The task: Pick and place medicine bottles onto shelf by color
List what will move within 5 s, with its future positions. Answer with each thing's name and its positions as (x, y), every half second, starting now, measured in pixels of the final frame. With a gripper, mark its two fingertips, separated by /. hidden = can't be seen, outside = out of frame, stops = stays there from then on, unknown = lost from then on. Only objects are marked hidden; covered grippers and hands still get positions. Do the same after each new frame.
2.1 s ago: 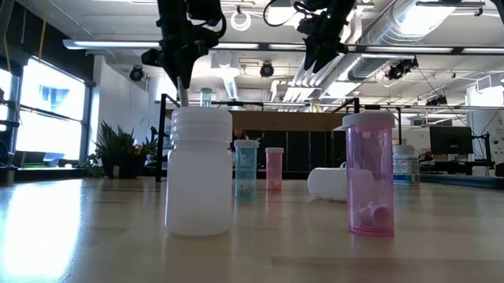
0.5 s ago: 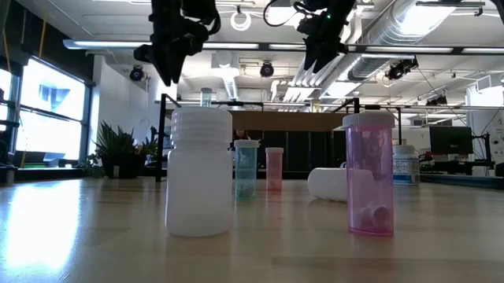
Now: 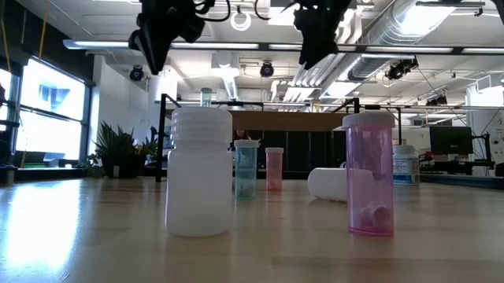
robot's left gripper: (153, 73)/(155, 71) (116, 70)/(116, 69) (136, 66)/(136, 66) (145, 70)/(146, 62) (180, 67)/(179, 57) (154, 114)/(150, 109) (194, 119)/(194, 115) (202, 125)/(202, 118) (217, 150)/(218, 144) (223, 166)/(225, 162) (232, 171)/(234, 169)
robot's right gripper: (300, 63)/(305, 69) (289, 42)/(290, 52) (281, 25)/(283, 38) (279, 9)/(284, 25) (278, 10)/(284, 24) (280, 6)/(285, 21) stops

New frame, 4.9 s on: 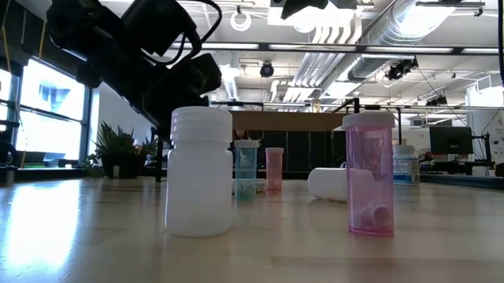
slim white tube bottle: (244, 186) (245, 186) (248, 186) (229, 169) (217, 115) hidden hidden hidden hidden hidden hidden
robot's left gripper: (232, 164)/(234, 161) (225, 189)/(227, 191) (222, 192)/(223, 193) (202, 185)/(202, 187) (196, 124)/(194, 125) (208, 39)/(206, 40) outside outside outside stops
robot's right gripper: (277, 3)/(283, 19) (278, 3)/(284, 19) (278, 3)/(284, 19) (278, 3)/(284, 19) outside/(280, 14) outside outside/(261, 2) outside outside outside outside

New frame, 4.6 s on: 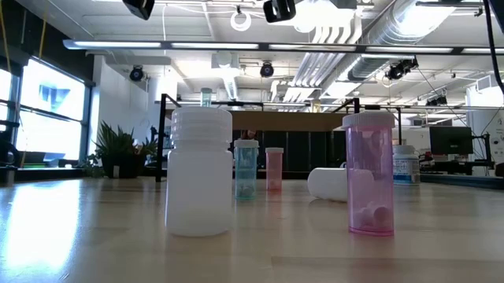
slim white tube bottle: hidden hidden (248, 1) (250, 5) (261, 2) hidden hidden hidden hidden hidden (271, 23)
robot's left gripper: outside outside outside outside/(211, 1) (209, 24)/(213, 29) (212, 42)/(218, 44) (208, 47)/(213, 49) (203, 51)/(209, 54) stops
robot's right gripper: outside outside outside (234, 3)/(238, 10) outside/(263, 2) outside outside (238, 12)/(239, 14) outside (274, 11)/(275, 14) (267, 21)/(268, 24)

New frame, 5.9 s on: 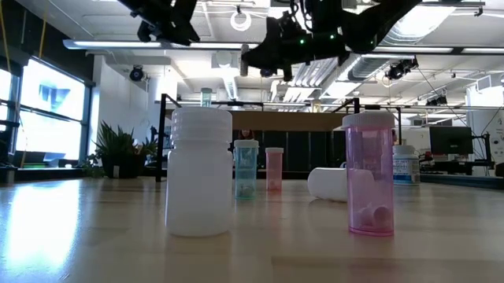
slim white tube bottle: (245, 61) (232, 81) (228, 90) (228, 95) stops
robot's left gripper: (192, 44)/(199, 41) (184, 42)/(191, 40) (184, 42)/(191, 40) (184, 42)/(191, 40) (184, 42)/(191, 40) (184, 42)/(191, 40) (184, 42)/(191, 40) (184, 42)/(191, 40) (184, 42)/(191, 40) (184, 45)/(191, 43) (184, 54)/(190, 52)
robot's right gripper: (242, 60)/(244, 63) (229, 81)/(232, 83) (225, 87)/(227, 90) (226, 96)/(228, 98) (226, 96)/(229, 99) (226, 98)/(230, 102) (227, 99)/(230, 103) (229, 101)/(234, 104) (233, 104)/(237, 107) (241, 96)/(245, 100) (262, 75)/(266, 80)

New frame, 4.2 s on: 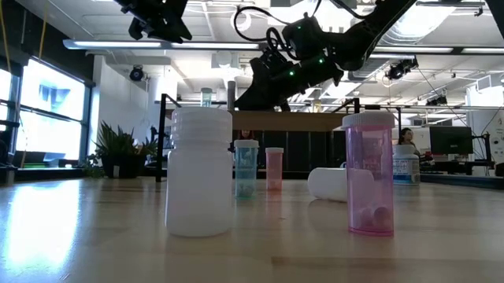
squarish white medicine bottle: (343, 185) (343, 185) (343, 185) (343, 185) (343, 185) (343, 185) (343, 185) (343, 185) (343, 185) (341, 179) (328, 155)
robot's left gripper: (184, 42)/(191, 40) (182, 50)/(189, 48) (189, 52)/(193, 49) (199, 34)/(201, 28) (197, 14)/(196, 3) (190, 5)/outside stops
robot's right gripper: (234, 105)/(238, 109) (248, 95)/(252, 99) (273, 60)/(277, 67) (310, 50)/(316, 62) (367, 47)/(378, 60) (393, 69)/(416, 91) (364, 135)/(393, 157) (341, 157)/(369, 172) (343, 182)/(370, 193) (358, 191)/(375, 197) (340, 154)/(354, 162)

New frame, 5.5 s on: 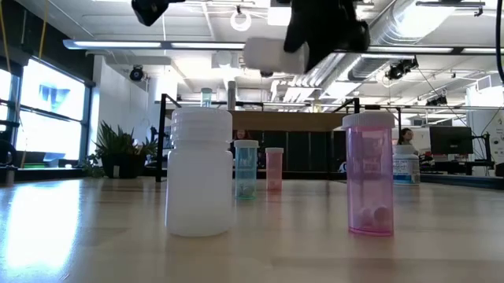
squarish white medicine bottle: (276, 55) (250, 2) (247, 1) (245, 0) (248, 0) (247, 0) (247, 0) (247, 0) (251, 0) (251, 0) (255, 3)
robot's left gripper: outside outside outside outside outside outside outside outside outside (250, 7)/outside (255, 24)/(257, 12)
robot's right gripper: (292, 55)/(302, 70) (268, 4)/(269, 20) outside outside outside outside/(246, 0) outside outside outside outside outside/(271, 1)

